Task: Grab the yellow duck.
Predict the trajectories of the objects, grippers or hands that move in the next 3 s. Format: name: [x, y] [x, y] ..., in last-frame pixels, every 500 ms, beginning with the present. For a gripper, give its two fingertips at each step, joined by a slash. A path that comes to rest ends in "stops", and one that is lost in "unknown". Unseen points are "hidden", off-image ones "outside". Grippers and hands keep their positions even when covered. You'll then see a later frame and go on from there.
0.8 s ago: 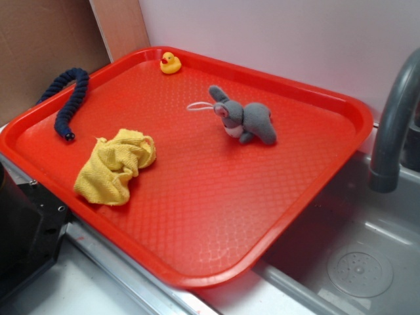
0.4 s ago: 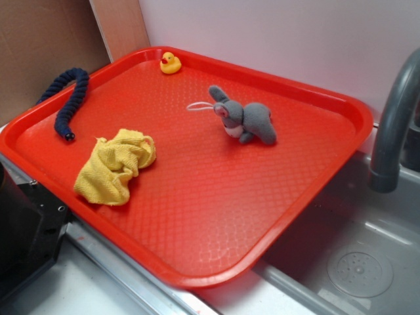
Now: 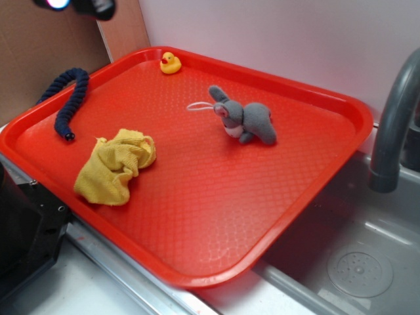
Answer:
yellow rubber duck: [171, 64] [171, 64] [171, 64] [171, 64] [170, 64] [164, 61] [154, 58]
robot's right gripper: [71, 9]/[109, 14] [86, 20]/[126, 21] [106, 49]/[147, 50] [129, 59]/[166, 61] [147, 66]/[181, 68] [159, 68]/[182, 69] [145, 58]/[169, 58]

